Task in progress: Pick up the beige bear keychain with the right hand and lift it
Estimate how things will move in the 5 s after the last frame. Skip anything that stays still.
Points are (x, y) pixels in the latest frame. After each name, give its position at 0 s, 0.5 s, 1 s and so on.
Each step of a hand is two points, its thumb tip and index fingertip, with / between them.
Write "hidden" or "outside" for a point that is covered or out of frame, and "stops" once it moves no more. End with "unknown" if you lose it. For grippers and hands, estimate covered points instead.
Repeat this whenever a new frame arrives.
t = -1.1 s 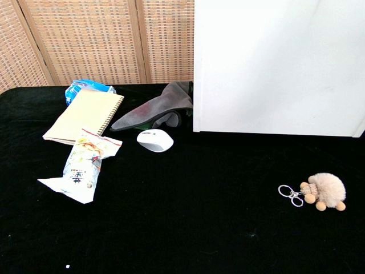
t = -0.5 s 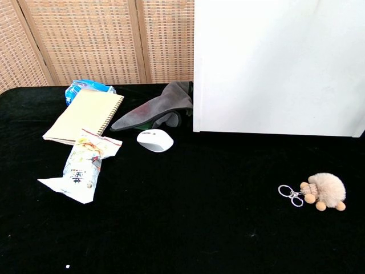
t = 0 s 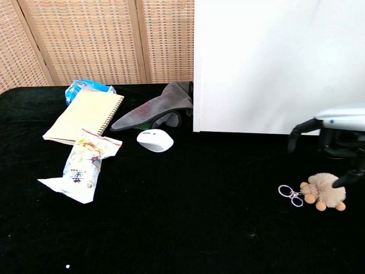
beige plush bear keychain: (320, 192) (320, 192) (320, 192) (320, 192) (320, 192) (319, 192) (306, 190) (261, 159) (289, 79) (329, 26) (330, 25)
right robot hand: (334, 186)/(291, 151) (291, 179)/(274, 167) (282, 188)/(274, 180) (282, 189)/(278, 184) (281, 190)/(279, 186) (279, 189)/(278, 185) (272, 176)/(270, 172) (277, 123)/(275, 118) (321, 19)/(321, 11) outside outside

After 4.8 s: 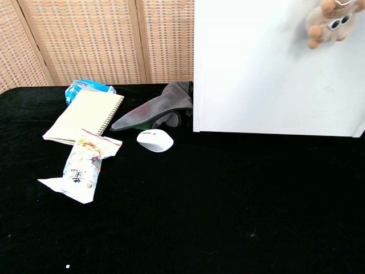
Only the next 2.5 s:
beige plush bear keychain: (333, 19) (325, 33) (320, 34) (311, 30) (309, 36) (309, 44)

